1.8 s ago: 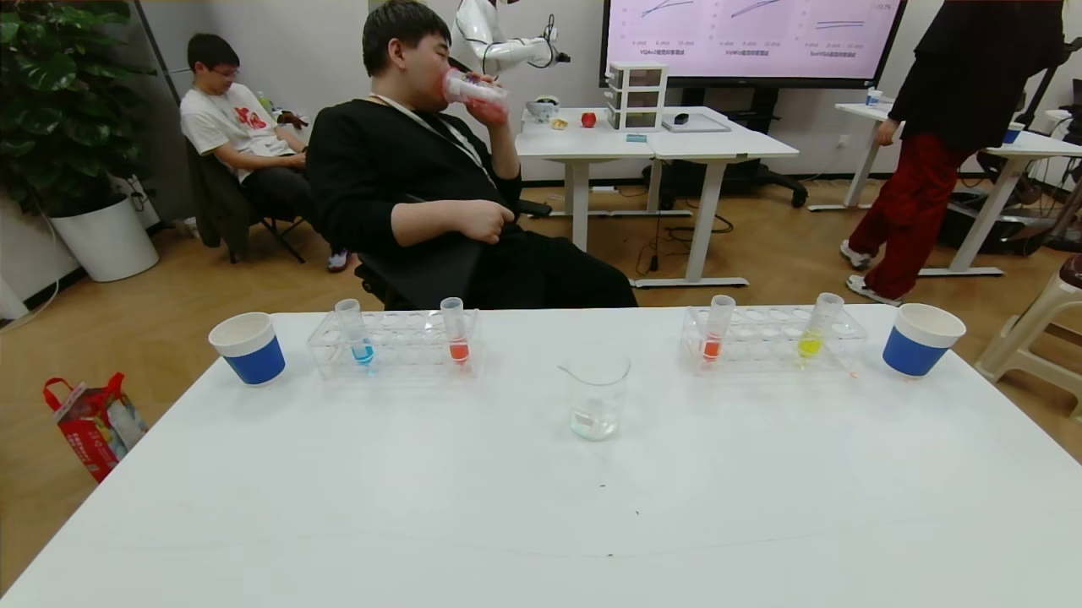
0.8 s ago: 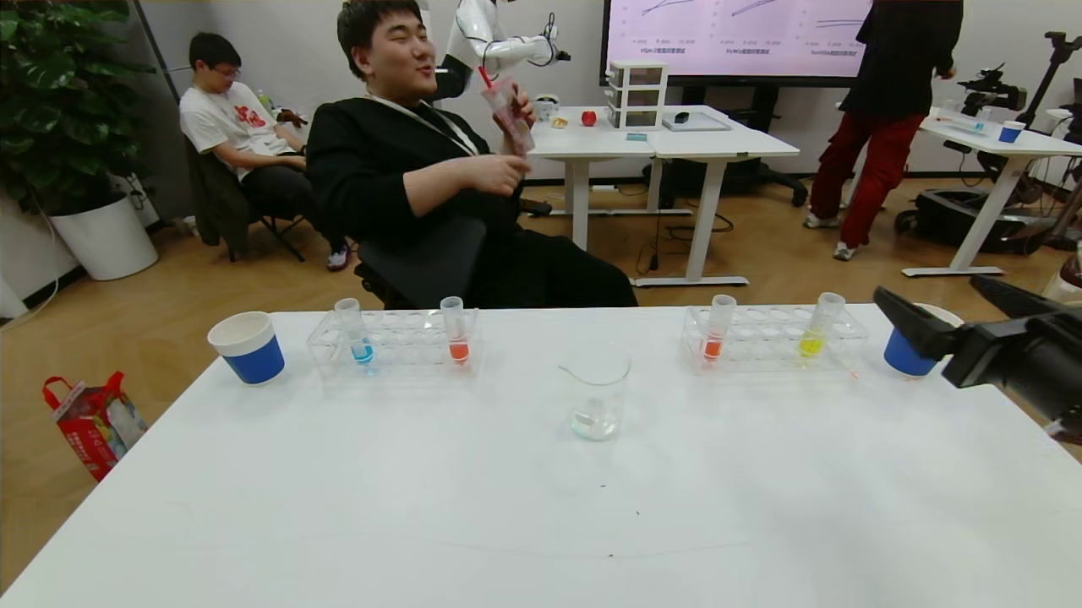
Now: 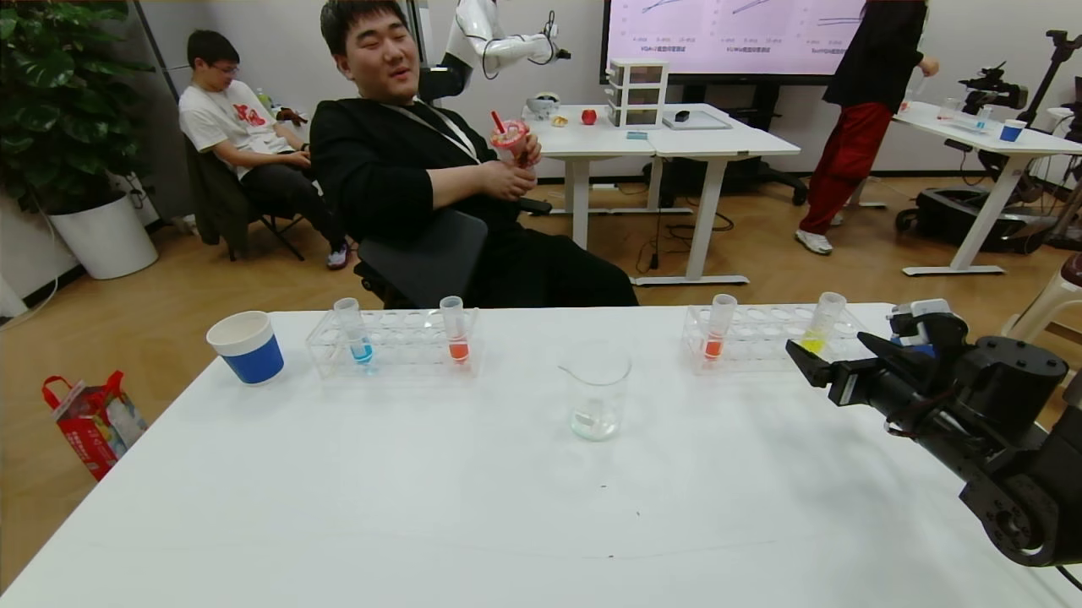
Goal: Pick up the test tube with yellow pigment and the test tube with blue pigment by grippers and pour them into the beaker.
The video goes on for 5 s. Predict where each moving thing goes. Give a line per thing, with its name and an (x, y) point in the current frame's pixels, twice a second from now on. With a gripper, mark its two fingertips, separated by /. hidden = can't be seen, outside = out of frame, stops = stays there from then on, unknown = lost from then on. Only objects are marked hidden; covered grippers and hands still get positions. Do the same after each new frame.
test tube with yellow pigment: (820, 328) (820, 328) (820, 328) (820, 328) (821, 326) (829, 306) (839, 274) (794, 244) (726, 237) (676, 252) (654, 264)
right gripper: (786, 343)/(859, 333) (789, 306)/(860, 300) (786, 299)/(853, 292) (795, 301)/(848, 299) (804, 297)/(842, 301) (814, 275)/(848, 280) (823, 240)/(861, 245) (774, 216)/(814, 213) (703, 216)/(732, 199) (650, 249)/(667, 221) (626, 271)/(638, 241)

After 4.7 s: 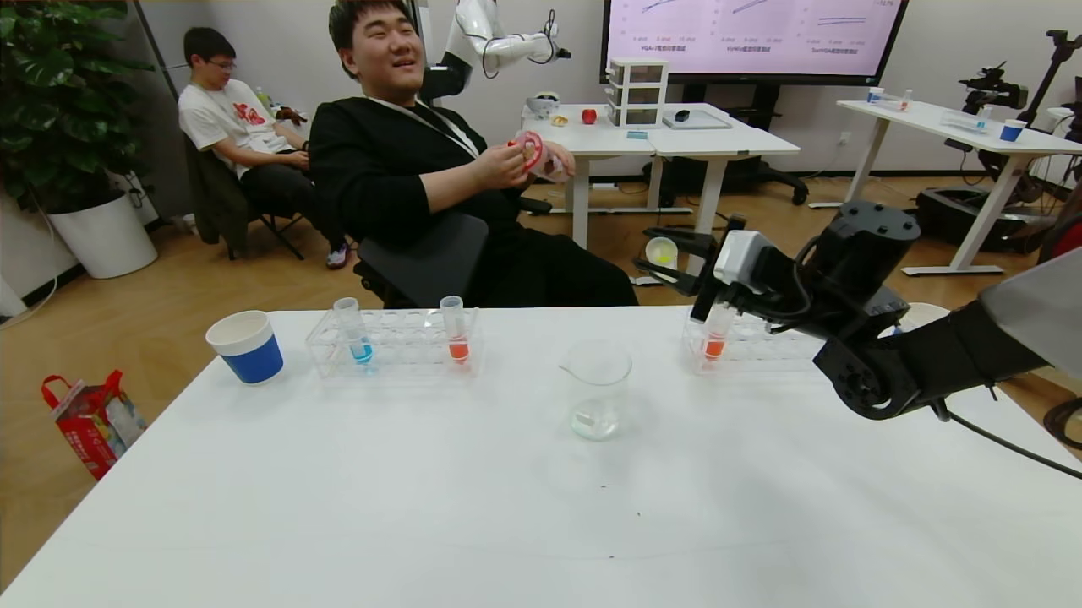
test tube with yellow pigment: (663, 258) (649, 267) (636, 276) (623, 284) (616, 287) (611, 291) (614, 291) (626, 276) (651, 253) (695, 247) (760, 242)
right gripper: (636, 262)/(649, 231) (622, 275)/(632, 246) (608, 288)/(615, 261) (595, 301)/(598, 276) (587, 307)/(589, 283) (582, 315)/(584, 293) (583, 315)/(585, 294) (595, 295)/(599, 268) (619, 261)/(633, 227) (666, 228)/(697, 210) (738, 210)/(776, 205)

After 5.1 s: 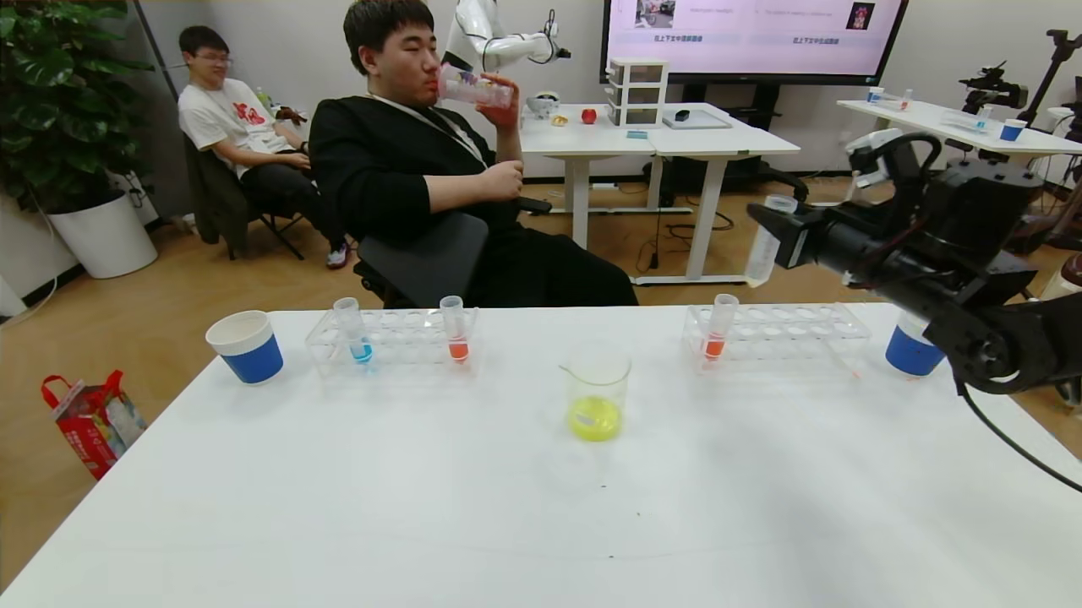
test tube with yellow pigment: (769, 241) (856, 245) (933, 251) (944, 273) (940, 300) (919, 326) stops
right gripper: (747, 208)/(786, 204) (836, 213)/(875, 209) (915, 220)/(954, 216) (930, 239)/(968, 242) (927, 266)/(965, 271) (901, 270)/(978, 272) (865, 247)/(940, 241) (818, 207)/(895, 200) outside outside outside

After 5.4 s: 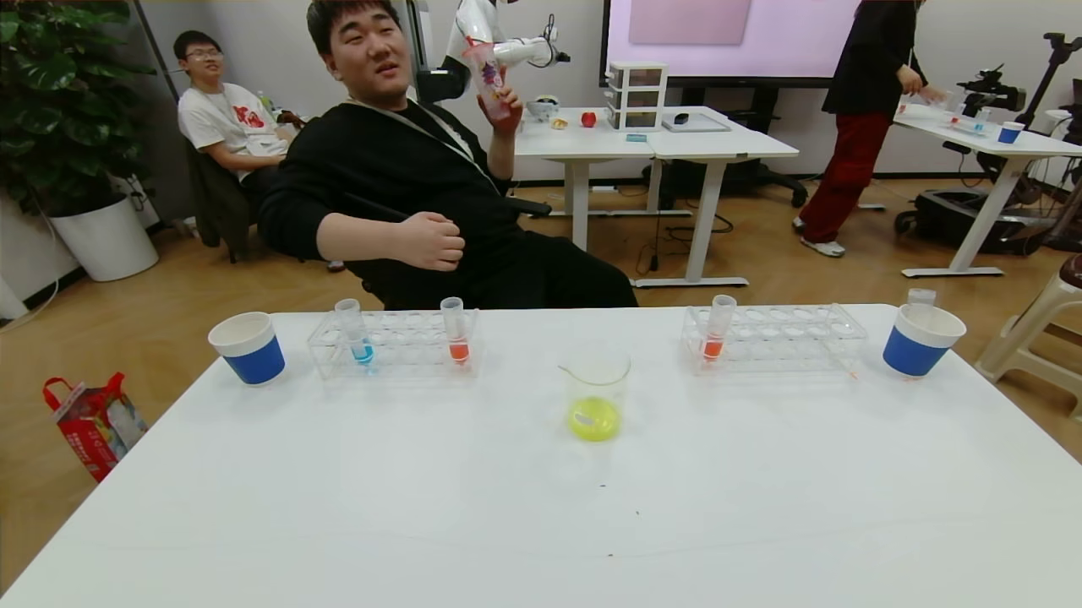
left gripper: outside outside outside outside outside (65, 338)/(127, 339) (203, 310)/(283, 314) (275, 304)/(357, 307) (302, 311)/(376, 312) (320, 311)/(388, 309) (335, 311)/(371, 309)

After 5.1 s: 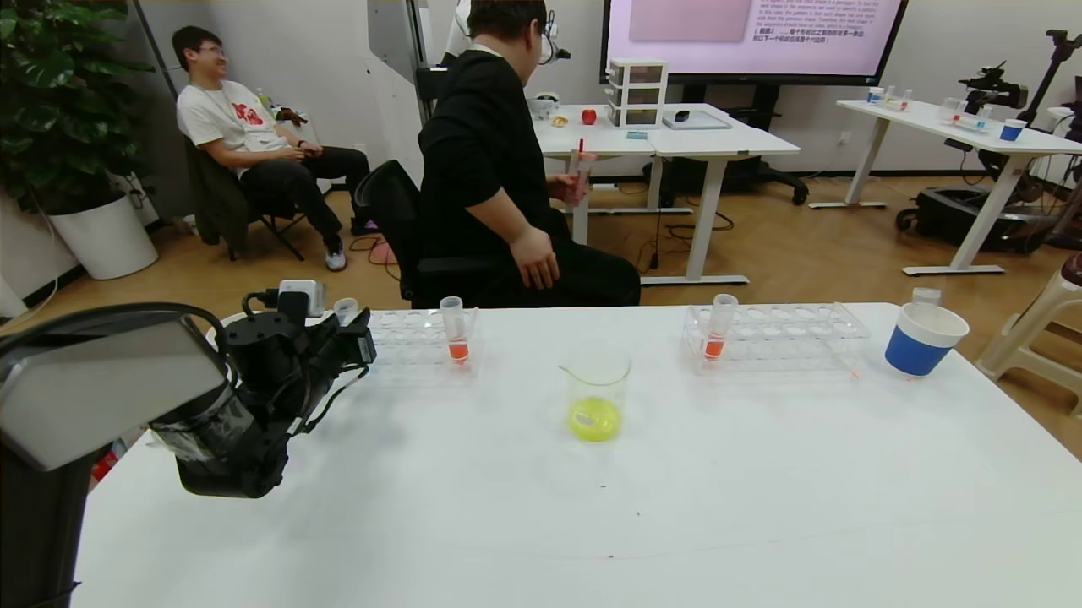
test tube with blue pigment: (355, 334) (348, 312) (340, 277) (426, 257) (493, 253) (528, 274) (564, 294) (577, 302) stops
left gripper: (336, 311)/(369, 309) (327, 290)/(361, 287) (318, 257)/(355, 252) (407, 232)/(446, 235) (476, 227)/(512, 238) (515, 252)/(539, 270) (554, 276)/(567, 303) (573, 293)/(584, 309) (579, 307)/(594, 299) (583, 317)/(602, 291) (579, 315)/(601, 291)

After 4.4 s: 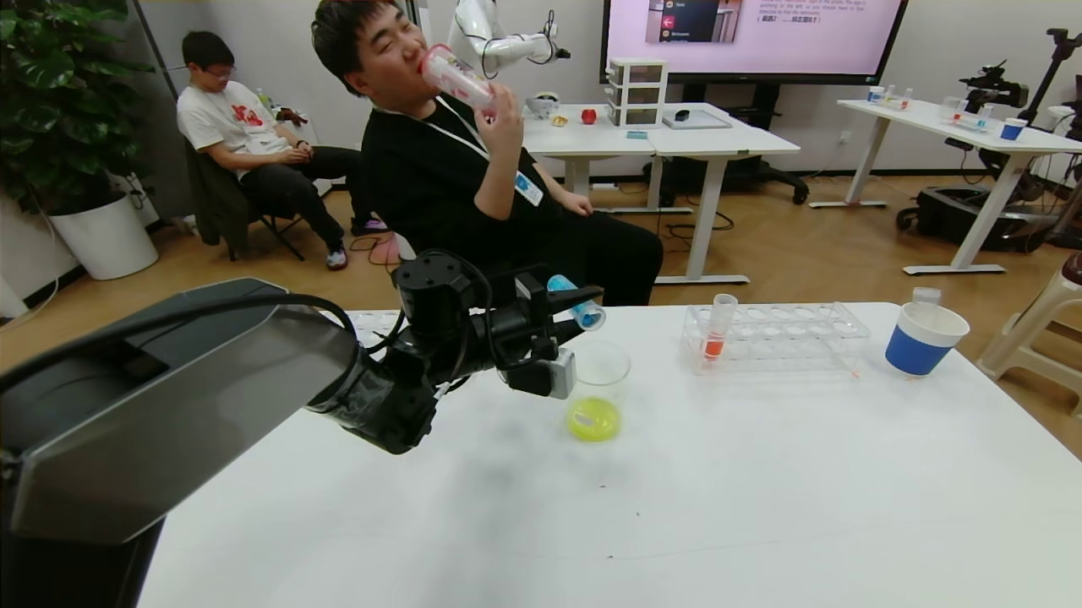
test tube with blue pigment: (575, 302) (573, 299) (571, 297) (573, 296) (566, 290) (528, 263) (497, 243) (477, 237) (377, 249) (271, 262) (215, 280)
left gripper: (583, 317)/(602, 291) (580, 315)/(601, 291) (576, 313)/(600, 292) (576, 313)/(602, 296) (567, 300)/(595, 291) (525, 247)/(557, 257) (490, 215)/(525, 229) (465, 212)/(504, 213) (361, 225)/(400, 224) (252, 241)/(291, 236) (192, 260)/(231, 253)

